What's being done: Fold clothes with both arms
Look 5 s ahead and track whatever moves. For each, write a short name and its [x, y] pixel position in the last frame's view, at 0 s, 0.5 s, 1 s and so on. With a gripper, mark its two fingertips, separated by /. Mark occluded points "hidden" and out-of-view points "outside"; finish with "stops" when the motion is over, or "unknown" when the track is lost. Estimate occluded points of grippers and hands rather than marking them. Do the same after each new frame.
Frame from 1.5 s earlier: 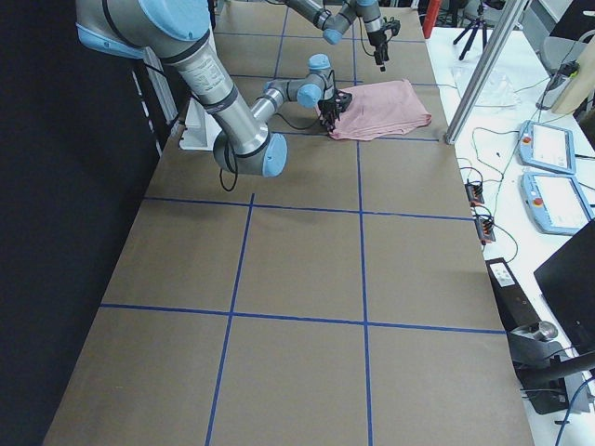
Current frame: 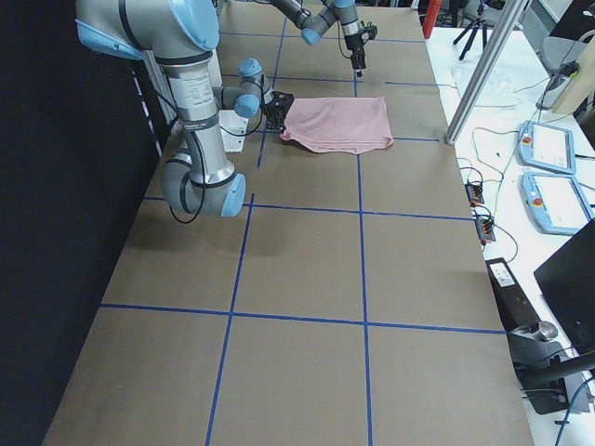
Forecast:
pink cloth: [338, 124] [338, 124] [338, 124] [338, 124] [338, 124] [338, 124] [337, 124] [329, 125] [318, 126] [308, 127] [310, 128]
robot's left gripper: [352, 73]/[349, 80] [308, 78]/[307, 83] [284, 96]/[285, 99] [279, 99]/[281, 103] [278, 100]/[279, 104] [278, 102]/[278, 104] [278, 102]/[278, 102] [269, 82]/[269, 82] [259, 60]/[259, 60] [274, 68]/[274, 68] [292, 74]/[292, 74]
robot's right gripper: [284, 131]/[284, 132] [284, 131]/[284, 131] [284, 131]/[284, 131] [284, 131]/[284, 131] [284, 131]/[284, 131] [284, 131]/[284, 131] [284, 132]/[284, 132] [275, 119]/[275, 119] [264, 110]/[263, 110] [277, 115]/[277, 116] [299, 119]/[299, 119]

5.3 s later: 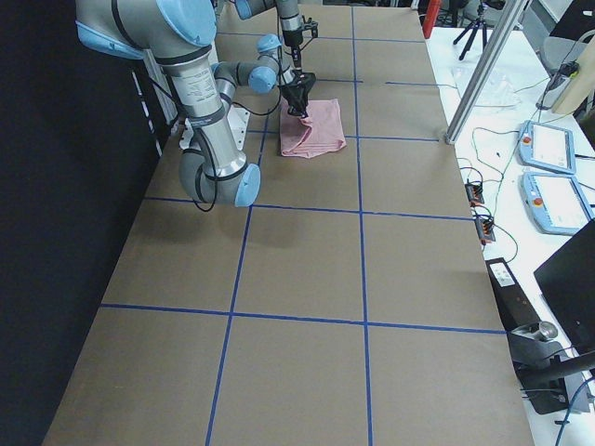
robot's left gripper: [305, 76]/[305, 77] [345, 78]/[344, 81] [360, 70]/[358, 81] [359, 66]/[356, 77] [354, 42]/[347, 51] outside/[352, 10] outside outside outside stops
robot's right gripper: [311, 121]/[311, 122] [349, 133]/[348, 136] [369, 130]/[366, 143] [373, 130]/[371, 145] [374, 146]/[378, 162] [378, 196]/[389, 218] [358, 254]/[368, 284] [317, 292]/[319, 324] [300, 301]/[297, 334] [299, 302]/[296, 336] [298, 305]/[295, 339]

